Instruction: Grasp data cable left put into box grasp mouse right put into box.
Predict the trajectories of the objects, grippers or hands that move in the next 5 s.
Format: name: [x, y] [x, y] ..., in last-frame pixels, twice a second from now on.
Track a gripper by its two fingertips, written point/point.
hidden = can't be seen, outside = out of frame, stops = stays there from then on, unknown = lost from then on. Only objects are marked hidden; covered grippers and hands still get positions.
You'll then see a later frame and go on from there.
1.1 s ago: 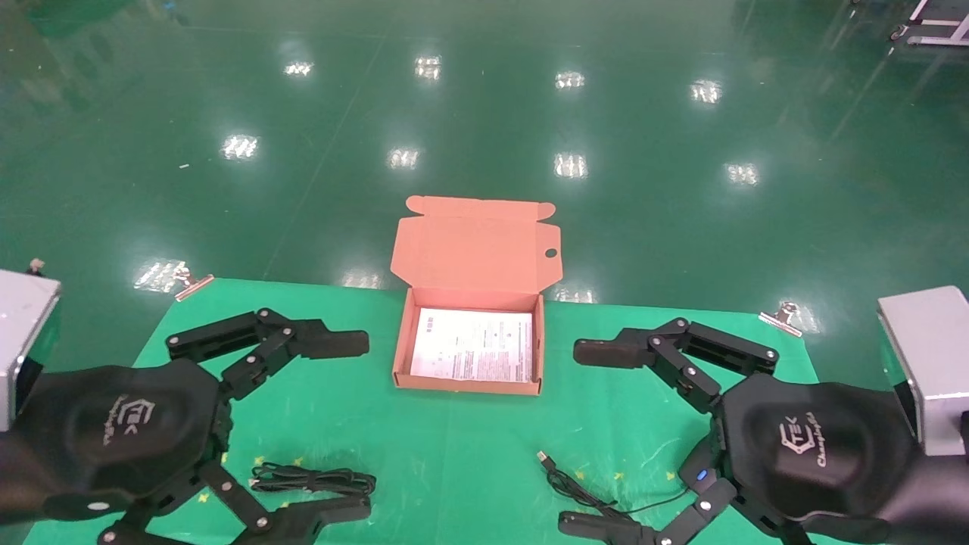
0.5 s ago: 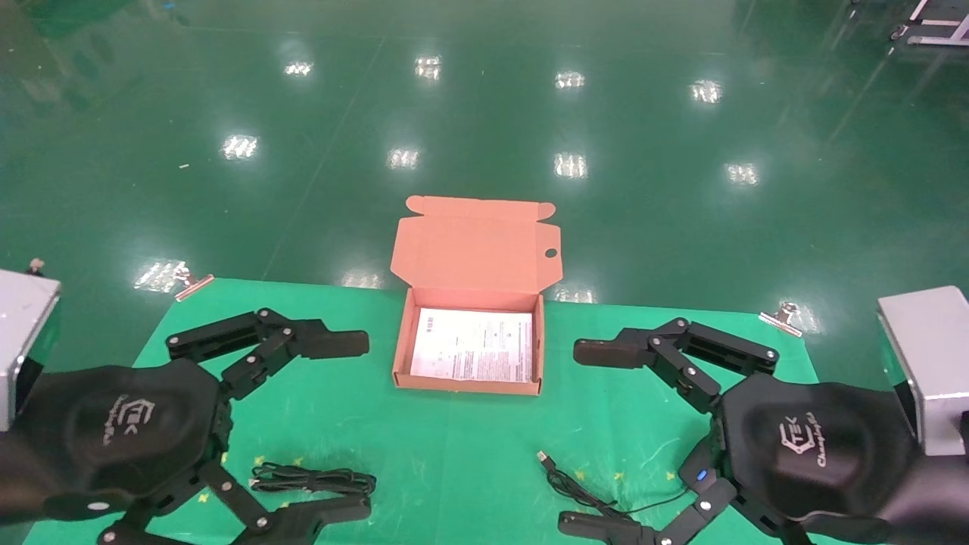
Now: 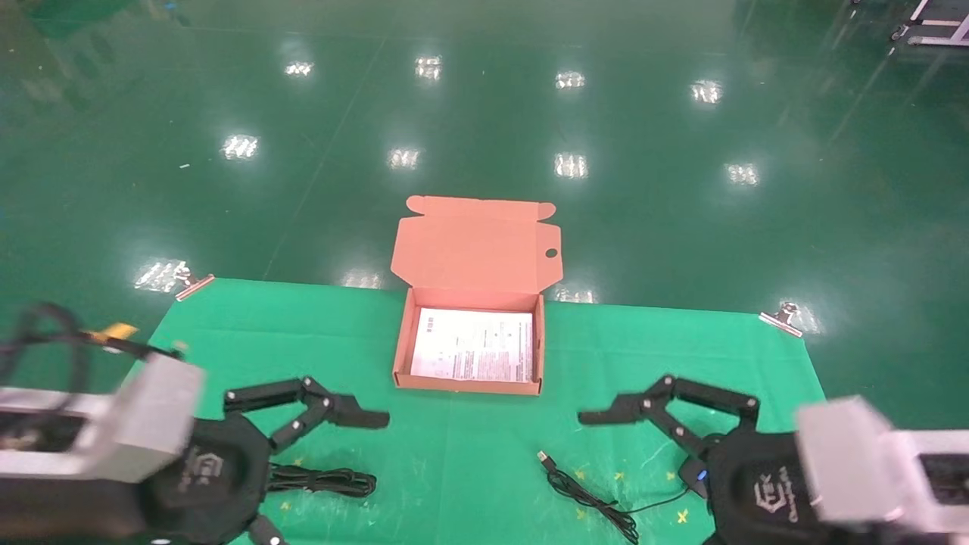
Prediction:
bundled black data cable: [313, 480] [313, 480] [313, 480] [313, 480] [313, 480] [313, 480] [313, 479] [313, 477] [312, 465] [299, 379] [316, 218]
black wired mouse: [707, 463] [707, 463] [707, 463] hidden hidden hidden hidden hidden hidden [679, 407] [574, 278]
robot's left gripper: outside/[382, 440] outside/[350, 472] [299, 529]/[313, 460] [318, 511]/[319, 450] [305, 511]/[305, 454] [293, 509]/[294, 452] [295, 505]/[295, 456] [298, 496]/[298, 467] [297, 483]/[298, 473] [271, 399]/[271, 392] [299, 227]/[299, 221]
robot's right gripper: outside/[588, 442] outside/[617, 485] [649, 543]/[620, 474] [606, 532]/[592, 465] [591, 530]/[582, 467] [609, 531]/[600, 470] [608, 528]/[600, 473] [603, 519]/[597, 483] [601, 502]/[600, 490] [636, 384]/[636, 378] [574, 184]/[576, 178]

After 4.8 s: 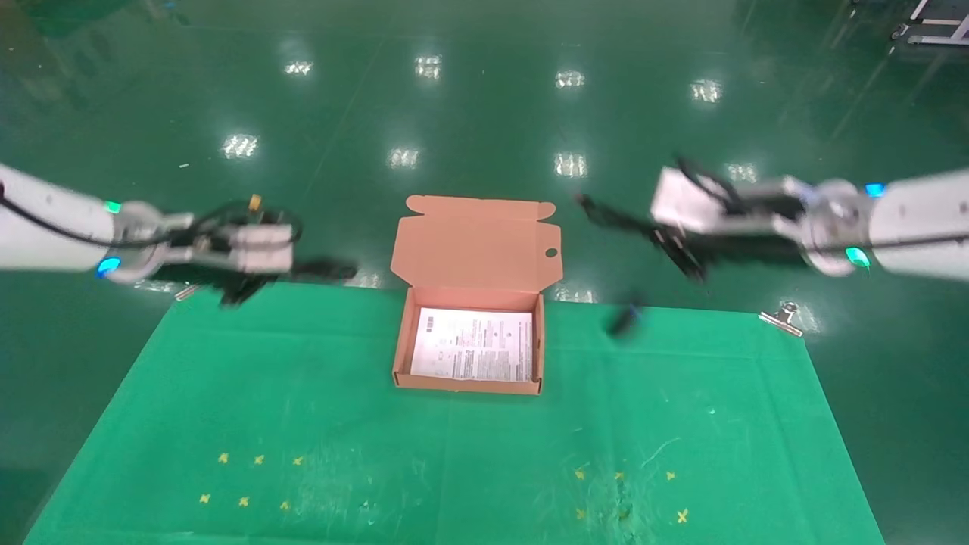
bundled black data cable: [294, 271] [348, 139] [333, 145] [277, 175] [271, 180] [279, 185] [311, 200] [366, 229] [435, 279] [481, 321] [466, 339]
black wired mouse: [624, 319] [498, 215] [471, 198] [466, 288] [432, 327] [441, 352] [446, 358] stops
robot's left gripper: [278, 291]/[279, 285] [319, 168]/[318, 161] [305, 155]/[305, 148] [253, 183]/[252, 176] [243, 190]/[242, 184] [242, 191]/[241, 185] [265, 200]/[265, 194] [350, 240]/[350, 234] [418, 286]/[418, 280] [453, 318]/[454, 312] [453, 319]/[454, 309]
robot's right gripper: [621, 258]/[622, 252] [505, 122]/[507, 115] [461, 116]/[462, 110] [440, 195]/[441, 189] [423, 268]/[424, 262] [452, 302]/[454, 297] [463, 305]/[465, 297] [528, 278]/[534, 254] [592, 271]/[607, 224] [619, 272]/[639, 212] [619, 272]/[639, 212]

